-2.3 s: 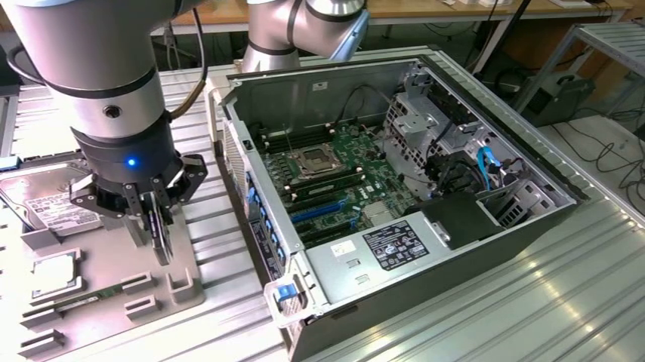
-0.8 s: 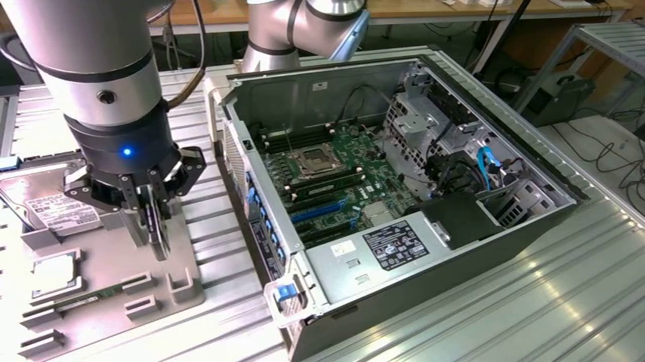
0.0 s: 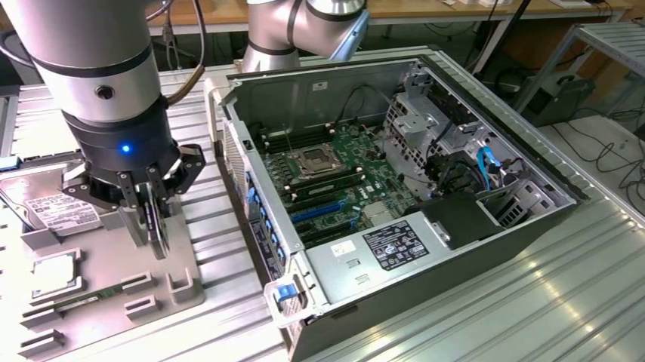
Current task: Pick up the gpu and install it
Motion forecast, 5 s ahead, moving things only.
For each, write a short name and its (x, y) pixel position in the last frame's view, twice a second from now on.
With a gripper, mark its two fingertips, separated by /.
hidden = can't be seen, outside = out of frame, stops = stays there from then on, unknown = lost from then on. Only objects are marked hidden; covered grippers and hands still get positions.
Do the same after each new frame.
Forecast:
graphics card: (155, 219) (155, 218) (154, 217) (154, 215) (153, 214) (152, 212) (151, 210) (151, 208) (149, 206) stops
gripper: (164, 213)/(148, 218) (163, 212)/(147, 216) (163, 211)/(147, 215) (162, 210)/(146, 214) (162, 209)/(146, 213) (161, 207)/(145, 212) (161, 206)/(144, 210) (160, 204)/(143, 208) stops

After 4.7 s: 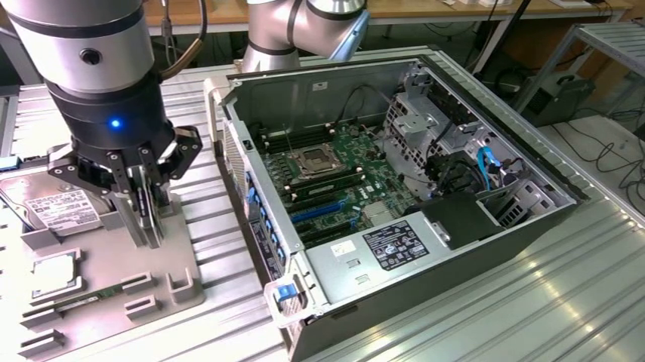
graphics card: (148, 204) (147, 203) (146, 201) (145, 198) (144, 196) (143, 193) (142, 191) (140, 189) (139, 186) stops
gripper: (158, 201)/(141, 205) (157, 200)/(140, 204) (157, 198)/(140, 202) (156, 196)/(139, 200) (155, 194)/(137, 198) (153, 191)/(136, 195) (152, 189)/(135, 193) (151, 187)/(133, 191) (150, 184)/(132, 188) stops

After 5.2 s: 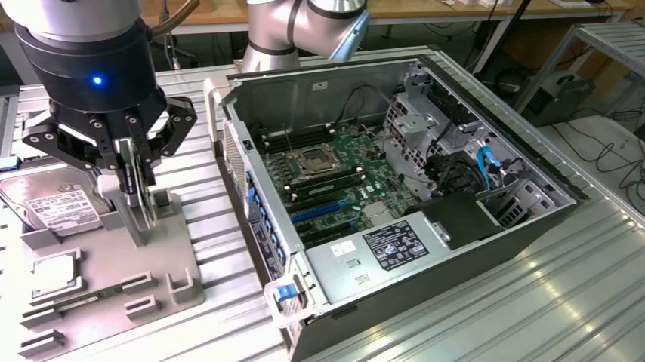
graphics card: (137, 182) (136, 181) (135, 177) (133, 175) (132, 171) (130, 168) (128, 165) (125, 161) (123, 157) (121, 154) (119, 151)
gripper: (148, 181)/(130, 185) (148, 180)/(129, 184) (147, 178)/(128, 182) (145, 176)/(126, 180) (144, 173)/(125, 177) (143, 171)/(123, 174) (141, 168)/(121, 171) (139, 165)/(119, 168) (138, 162)/(117, 165) (136, 159)/(116, 163) (135, 157)/(114, 160)

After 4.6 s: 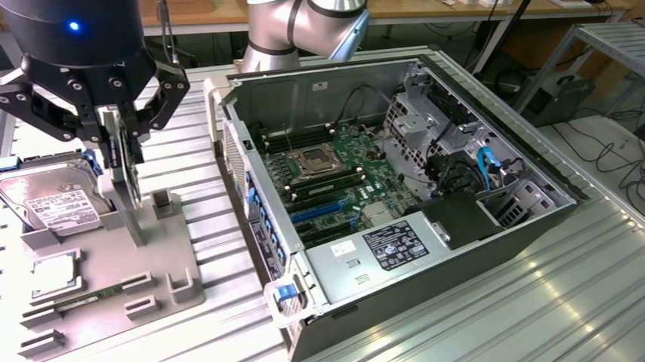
graphics card: (121, 154) (119, 150) (117, 147) (116, 144) (115, 142) (114, 138) (112, 134) (111, 129) (108, 123) (104, 116) (100, 109)
gripper: (136, 159)/(115, 162) (134, 156)/(114, 160) (133, 154)/(112, 157) (132, 151)/(111, 155) (131, 150)/(110, 153) (130, 147)/(108, 150) (128, 143)/(106, 146) (126, 140)/(104, 142) (124, 134)/(101, 137) (121, 127)/(98, 130) (118, 121)/(94, 124)

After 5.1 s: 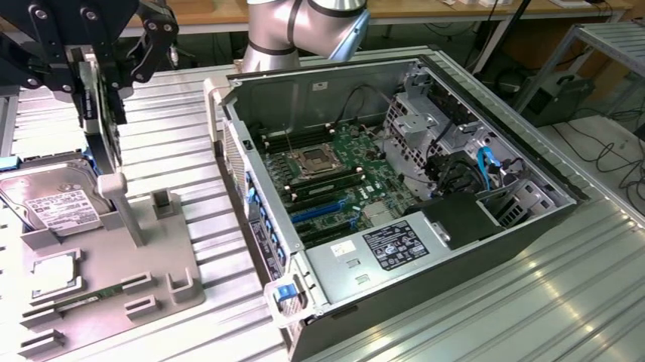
graphics card: (100, 108) (114, 108) (136, 107) (152, 105) (157, 104) (160, 104) (163, 103) (167, 102) (170, 102) (173, 102) (177, 102)
gripper: (118, 120)/(94, 122) (127, 119)/(103, 121) (149, 115)/(127, 117) (164, 113)/(143, 115) (168, 112)/(146, 115) (170, 112)/(149, 114) (173, 112)/(152, 114) (176, 111)/(155, 113) (179, 111)/(158, 113) (182, 110)/(161, 112) (186, 110)/(166, 112)

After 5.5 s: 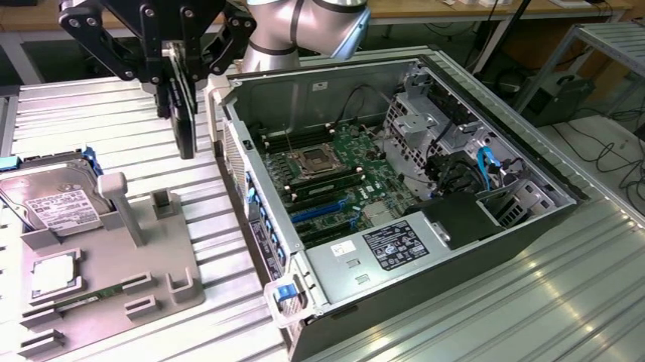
graphics card: (180, 102) (185, 102) (193, 104) (197, 104) (203, 103) (209, 102) (213, 101) (218, 100) (224, 100) (228, 99) (231, 99)
gripper: (189, 110)/(168, 112) (194, 111)/(175, 114) (201, 112)/(181, 115) (204, 112)/(185, 115) (209, 111)/(190, 114) (214, 110)/(195, 114) (218, 110)/(199, 113) (222, 109)/(204, 112) (228, 108)/(210, 111) (232, 108)/(214, 111) (236, 107)/(218, 110)

